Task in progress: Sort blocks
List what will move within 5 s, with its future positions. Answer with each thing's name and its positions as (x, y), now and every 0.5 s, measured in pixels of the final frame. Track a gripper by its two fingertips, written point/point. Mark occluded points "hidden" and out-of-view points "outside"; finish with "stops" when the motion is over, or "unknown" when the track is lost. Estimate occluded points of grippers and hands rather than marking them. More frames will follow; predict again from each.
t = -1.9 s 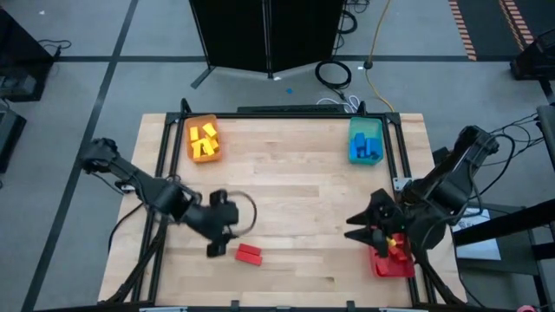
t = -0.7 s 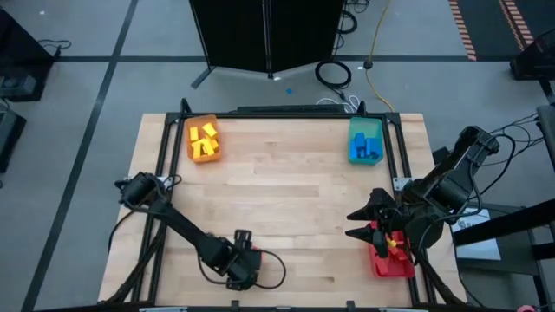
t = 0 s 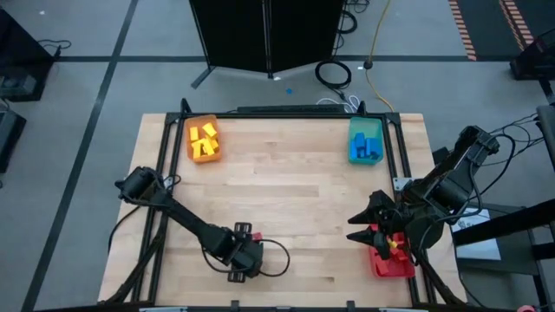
red rectangular block: hidden (249, 251) (251, 249) (253, 250) (257, 255) (258, 257) hidden hidden hidden (273, 211) (279, 190)
red rectangular block: (251, 239) (251, 238) (250, 238) hidden (267, 230) stops
robot's left gripper: (251, 245)/(250, 260) (245, 243)/(245, 258) (240, 248)/(241, 263) (240, 236)/(243, 250) (250, 236)/(251, 250) (254, 235)/(250, 249) (262, 241)/(256, 254) (260, 244)/(254, 257) (258, 248)/(256, 253) (269, 226)/(269, 231) (279, 184)/(281, 190)
robot's right gripper: (347, 236)/(349, 223) (347, 236)/(349, 223) (347, 236)/(348, 222) (347, 236)/(348, 222) (347, 237)/(348, 223) (342, 241)/(344, 227) (344, 245)/(345, 231) (345, 247)/(346, 232) (345, 247)/(346, 232) (344, 246)/(346, 232) (325, 200)/(331, 184)

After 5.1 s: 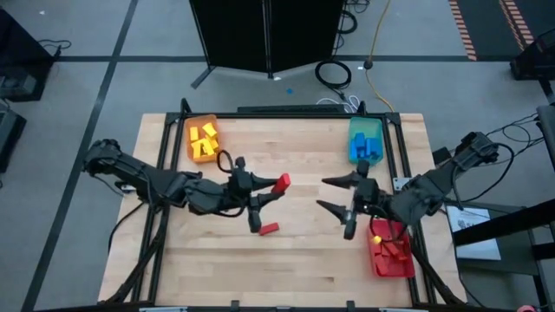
red rectangular block: (281, 185) (296, 192) (299, 193) (303, 194) (306, 194) (307, 193) (357, 202) hidden hidden hidden hidden
robot's left gripper: (281, 184)/(283, 191) (296, 191)/(298, 199) (305, 191)/(306, 198) (307, 193)/(308, 201) (307, 194)/(308, 201) (306, 191)/(308, 203) (283, 187)/(289, 208) (263, 194)/(268, 214) (263, 194)/(268, 214) (262, 194)/(268, 214) (257, 183)/(265, 201)
robot's right gripper: (318, 200)/(324, 182) (312, 208)/(314, 182) (310, 206)/(313, 179) (295, 209)/(296, 184) (297, 197)/(297, 189) (298, 197)/(298, 189) (348, 193)/(349, 187) (384, 233)/(387, 227) (384, 234)/(387, 230) (377, 243)/(386, 231) (375, 254)/(381, 242)

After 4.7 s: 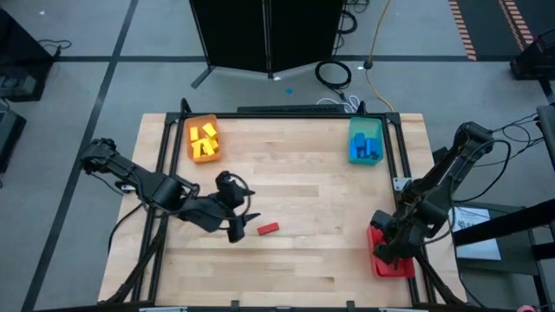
red rectangular block: (268, 229) (268, 229) (268, 229) hidden hidden hidden hidden (306, 194) (306, 195) (307, 196) (316, 197)
robot's left gripper: (257, 193)/(262, 213) (260, 187)/(267, 204) (262, 212)/(267, 227) (267, 217)/(272, 233) (265, 221)/(269, 235) (270, 226)/(271, 230) (295, 191)/(297, 196) (307, 188)/(308, 193) (309, 194)/(309, 200) stops
robot's right gripper: (373, 254)/(382, 240) (378, 246)/(385, 232) (370, 235)/(377, 221) (370, 233)/(376, 219) (370, 234)/(376, 219) (369, 233)/(376, 219) (354, 203)/(362, 188) (340, 199)/(338, 176) (323, 201)/(324, 174) (297, 208)/(296, 182) (297, 199)/(297, 190)

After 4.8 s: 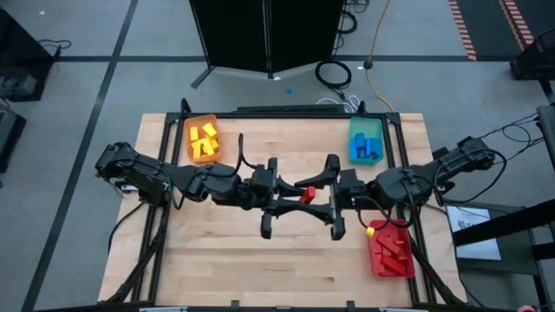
red rectangular block: (307, 197) (329, 197) (351, 198) (374, 198) hidden hidden hidden (397, 263) stops
robot's left gripper: (309, 195)/(309, 201) (309, 195)/(309, 201) (303, 178)/(308, 198) (281, 198)/(286, 220) (272, 202)/(277, 224) (269, 201)/(274, 223) (252, 189)/(259, 212) (227, 173)/(228, 199) (174, 189)/(155, 221) (162, 157)/(147, 183) (162, 157)/(148, 179)
robot's right gripper: (296, 205)/(296, 185) (297, 197)/(297, 191) (307, 184)/(307, 178) (360, 196)/(361, 193) (385, 237)/(387, 234) (379, 254)/(381, 252) (374, 262)/(381, 252) (376, 259)/(368, 241) (432, 256)/(411, 233) (430, 218)/(411, 199) (427, 210)/(410, 194)

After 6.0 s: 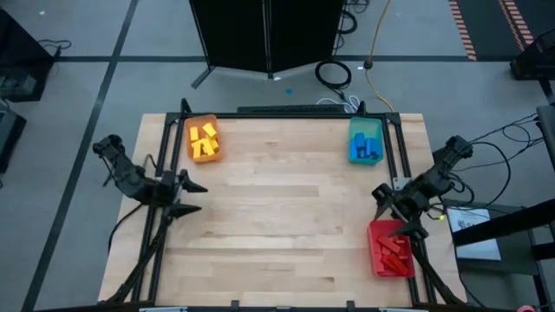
robot's left gripper: (206, 192)/(200, 209) (211, 197)/(206, 215) (206, 218)/(193, 236) (208, 221)/(194, 238) (218, 194)/(211, 213) (220, 188)/(214, 206) stops
robot's right gripper: (390, 236)/(376, 221) (363, 219)/(357, 202) (359, 216)/(354, 199) (355, 209)/(352, 192) (352, 205)/(348, 188) (349, 206)/(345, 191) stops

